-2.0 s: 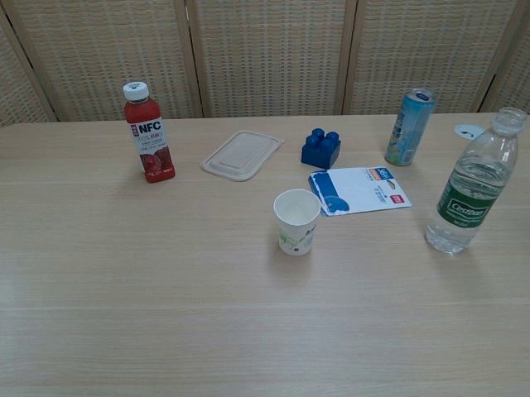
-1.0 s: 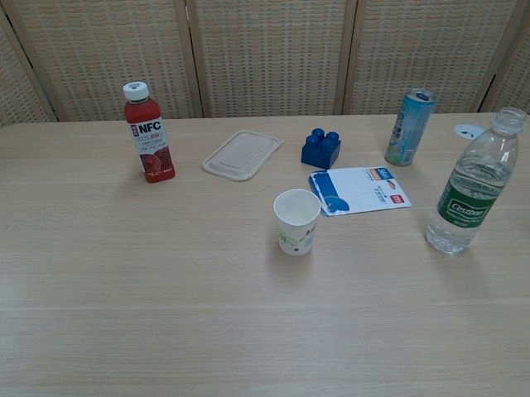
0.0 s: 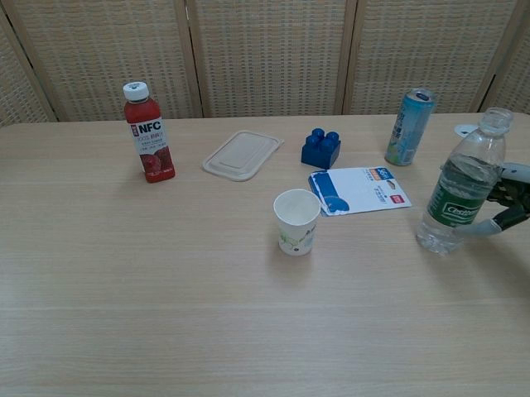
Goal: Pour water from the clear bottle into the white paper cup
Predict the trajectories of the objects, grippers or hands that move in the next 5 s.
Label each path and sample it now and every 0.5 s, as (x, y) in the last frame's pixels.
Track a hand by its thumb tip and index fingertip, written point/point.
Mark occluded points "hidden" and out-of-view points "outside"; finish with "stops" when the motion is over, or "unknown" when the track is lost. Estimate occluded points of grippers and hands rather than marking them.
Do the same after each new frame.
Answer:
clear water bottle with green label: (462, 185) (461, 185) (453, 177) (433, 151) (395, 152) (375, 157) (373, 164) (368, 168) (359, 169) (378, 166) (385, 163)
robot hand: (455, 231)/(442, 167) (434, 212)/(437, 164) (419, 195)/(419, 180) (402, 179)/(404, 165) (377, 183)/(376, 161) (368, 186)/(361, 159) (371, 191)/(362, 160) (369, 195)/(358, 164) (362, 196)/(351, 164) (381, 192)/(369, 160) (390, 189)/(376, 156)

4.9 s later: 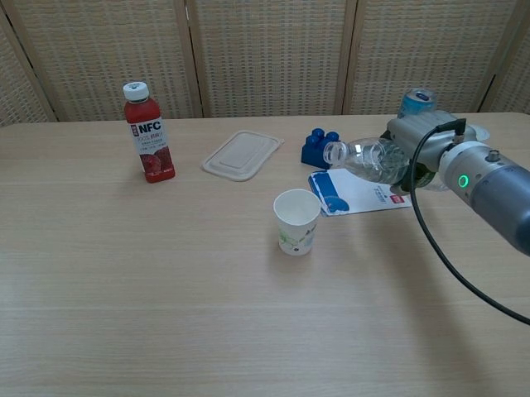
clear water bottle with green label: (386, 163) (381, 165) (383, 160) (380, 157) (381, 153) (383, 150) (393, 147) (397, 151) (393, 169) (390, 178) (389, 182)
robot hand: (390, 189)/(377, 156) (388, 189)/(373, 156) (391, 183)/(374, 151) (392, 177)/(372, 146) (392, 174)/(373, 143) (381, 174)/(372, 146) (371, 174)/(371, 154) (365, 177)/(368, 159) (361, 188)/(364, 170) (359, 197)/(363, 180) (356, 214)/(356, 181)

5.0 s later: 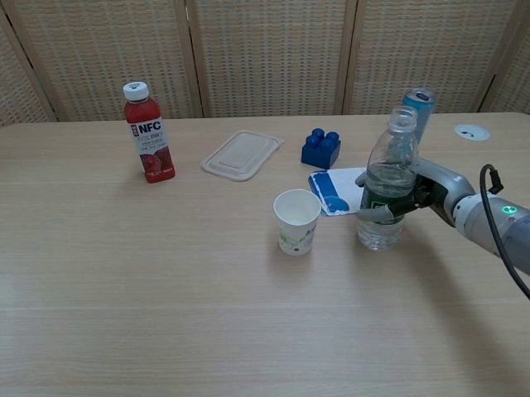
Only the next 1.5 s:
robot hand: (356, 214)/(356, 181) (363, 207)/(372, 143) (445, 217)/(423, 136) outside

